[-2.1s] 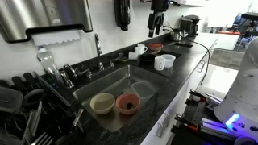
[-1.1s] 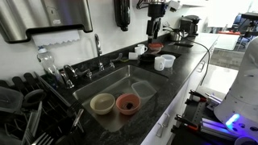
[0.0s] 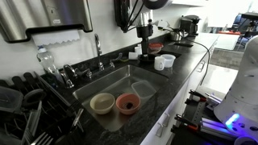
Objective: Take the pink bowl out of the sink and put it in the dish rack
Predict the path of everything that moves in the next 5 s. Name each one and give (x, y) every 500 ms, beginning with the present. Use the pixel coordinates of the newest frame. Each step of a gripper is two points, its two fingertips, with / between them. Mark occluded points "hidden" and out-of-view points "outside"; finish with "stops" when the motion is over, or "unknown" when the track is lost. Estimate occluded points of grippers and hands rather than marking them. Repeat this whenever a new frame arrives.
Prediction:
pink bowl: (128, 104) (128, 104) (128, 104) (128, 104) (128, 104) (128, 104) (128, 104) (128, 104) (128, 104) (128, 102) (127, 94)
gripper: (147, 55)/(146, 60) (137, 64)/(138, 71) (134, 75)/(136, 82) (134, 76)/(135, 83) (132, 90)/(134, 96) (129, 95)/(131, 101) (127, 91)/(129, 97) (130, 94)/(132, 100) (129, 95)/(130, 98) (130, 96)/(130, 96) (127, 88)/(127, 89)

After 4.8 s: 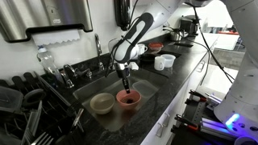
pink bowl: (129, 99) (124, 87) (116, 75) (108, 67) (101, 63) (88, 60) (70, 58) (52, 56) (44, 58) (34, 61) (26, 75)
gripper: (129, 93)/(129, 93) (125, 81)/(125, 81) (116, 64)/(116, 65) (111, 61)/(112, 61) (109, 61)/(110, 61) (86, 46)/(86, 46) (65, 45)/(65, 45) (52, 45)/(52, 46) (51, 46)/(51, 46) (48, 47)/(48, 48) (18, 56)/(18, 57)

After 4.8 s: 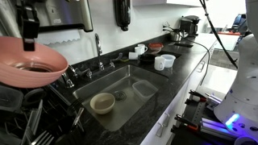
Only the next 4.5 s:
pink bowl: (27, 62) (23, 94) (21, 110) (26, 113) (26, 117) stops
gripper: (29, 49)/(29, 49) (14, 81)/(15, 82) (12, 93)/(13, 94) (20, 97)/(21, 98) (18, 94)/(23, 97) (12, 84)/(26, 92) (2, 68)/(16, 79) (15, 58)/(22, 68) (29, 42)/(24, 50) (47, 36)/(36, 41)

